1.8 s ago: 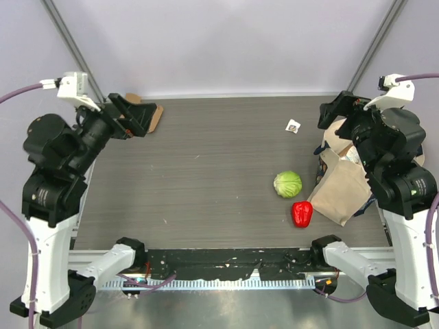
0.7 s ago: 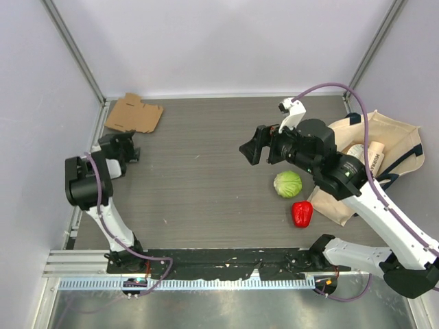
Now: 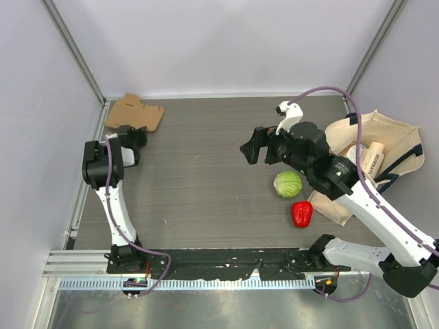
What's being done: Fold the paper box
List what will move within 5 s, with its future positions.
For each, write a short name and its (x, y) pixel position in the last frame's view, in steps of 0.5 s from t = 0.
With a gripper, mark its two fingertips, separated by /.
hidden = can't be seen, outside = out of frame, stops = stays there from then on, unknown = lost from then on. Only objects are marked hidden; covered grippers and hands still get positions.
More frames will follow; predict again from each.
brown cardboard box: (134, 115) (186, 148) (193, 160) (197, 167) (201, 163) (200, 171) (195, 179) (196, 179) (200, 177) (210, 182) (220, 187)
robot's left gripper: (145, 129)/(145, 128) (188, 167)/(188, 166) (178, 190)/(188, 179) (161, 171)/(172, 161) (173, 164)/(173, 164) (186, 163)/(186, 163) (163, 173)/(181, 164) (161, 185)/(170, 173) (172, 176)/(172, 175) (197, 161)/(197, 161) (205, 163)/(205, 163)
robot's right gripper: (241, 148)/(266, 143) (231, 169)/(254, 163) (235, 178)/(257, 170) (232, 177)/(253, 170) (228, 173)/(248, 164) (217, 160)/(230, 145) (219, 162)/(232, 151) (228, 159)/(243, 147) (229, 159)/(245, 150) (217, 156)/(228, 142) (224, 166)/(230, 154)

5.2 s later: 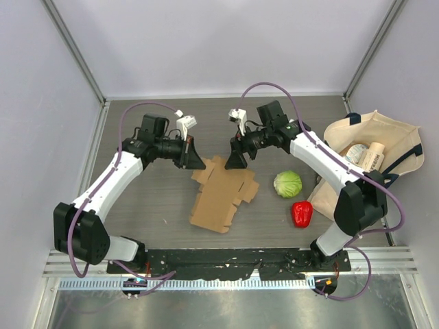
brown cardboard box: (222, 193) (224, 197) (224, 197) (221, 186) (220, 182) (220, 182) (216, 186) (211, 187) (212, 179) (214, 175) (215, 177)
robot's left gripper: (206, 167)/(206, 167) (208, 170)/(208, 170) (208, 167)/(209, 167) (203, 154)/(206, 155) (224, 138)/(227, 139) (231, 139)/(232, 139) (235, 149)/(235, 149) (237, 146)/(240, 146) (214, 142)/(223, 142) (196, 150)/(198, 151) (197, 152)/(198, 152)
robot's right gripper: (225, 167)/(231, 155) (226, 173)/(229, 164) (227, 171)/(227, 170) (229, 159)/(230, 159) (230, 159)/(231, 159) (230, 160)/(230, 160) (229, 161)/(230, 161) (229, 160)/(229, 160) (233, 156)/(234, 156) stops

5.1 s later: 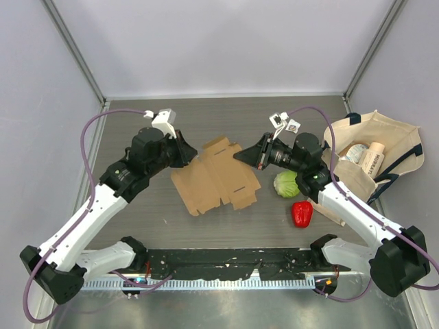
brown cardboard box: (215, 177) (215, 177) (217, 177) (223, 188) (230, 203) (230, 205) (229, 207) (230, 208) (237, 199) (236, 195) (234, 194)
robot's left gripper: (195, 151)/(197, 151) (198, 151)/(200, 151) (206, 162)/(207, 162) (199, 177)/(207, 176) (216, 170)/(221, 171) (219, 167)/(225, 170) (222, 172)/(226, 174) (223, 175)/(223, 175) (219, 174)/(219, 174) (215, 170)/(215, 170) (214, 171)/(214, 171)
robot's right gripper: (235, 155)/(235, 155) (235, 155)/(235, 155) (233, 156)/(233, 156) (233, 166)/(233, 166) (233, 179)/(234, 179) (231, 183)/(231, 183) (229, 183)/(229, 183) (228, 183)/(231, 181) (239, 165)/(257, 169) (232, 165)/(240, 178) (228, 166)/(233, 177)

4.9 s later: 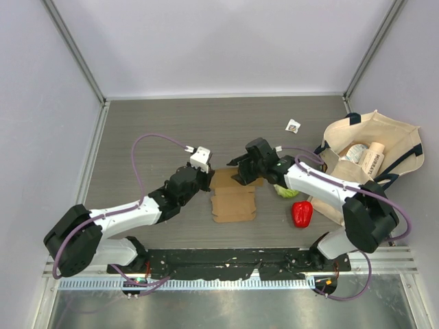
robot's left gripper: (214, 170)/(214, 170) (213, 171)/(214, 171) (198, 170)/(209, 172) (187, 187)/(197, 188) (201, 184)/(210, 185) (205, 183)/(214, 186) (203, 187)/(212, 190) (209, 186)/(218, 189) (210, 188)/(219, 191) (215, 184)/(220, 185) (214, 179)/(214, 179)
robot's right gripper: (229, 165)/(233, 177) (229, 169)/(230, 174) (229, 176)/(229, 177) (228, 176)/(228, 177) (226, 172)/(226, 172) (227, 172)/(227, 173) (230, 174)/(230, 175) (230, 174)/(230, 175) (230, 176)/(230, 177) stops

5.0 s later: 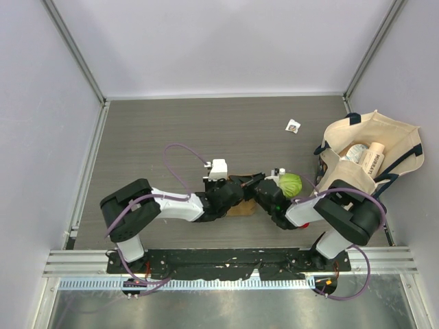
brown cardboard box: (236, 197) (229, 199) (228, 200) stops
robot's left gripper: (214, 179)/(214, 179) (209, 182)/(210, 182) (209, 183)/(210, 183) (208, 184)/(209, 184) stops
robot's right gripper: (229, 177)/(230, 178) (227, 178)/(235, 189) (241, 172)/(256, 174) (241, 184)/(248, 185) (238, 186)/(246, 189) (240, 175)/(251, 177) (238, 183)/(248, 185) (243, 178)/(254, 180) (234, 182)/(242, 184) (236, 179)/(243, 183) (254, 193)/(254, 193)

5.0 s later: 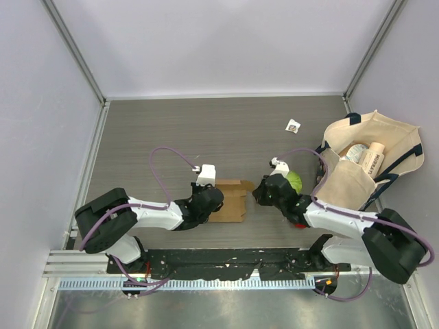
brown cardboard box: (226, 201) (226, 201) (225, 201) (225, 201) (225, 202) (224, 202) (224, 202) (222, 197) (220, 183) stops
robot's left gripper: (206, 185)/(207, 185) (206, 186)/(206, 186) (206, 186)/(206, 186) (205, 186)/(206, 186) (205, 186)/(206, 186) (205, 186)/(205, 186) (205, 186)/(206, 186) (198, 186)/(209, 187) (208, 195)/(209, 195) (226, 195)/(226, 195) (232, 194)/(232, 194)
robot's right gripper: (254, 193)/(254, 193) (250, 191)/(250, 191) (240, 191)/(240, 191) (243, 191)/(248, 190) (250, 190)/(261, 187) (247, 188)/(247, 188) (244, 190)/(245, 190) (245, 187)/(246, 187) stops

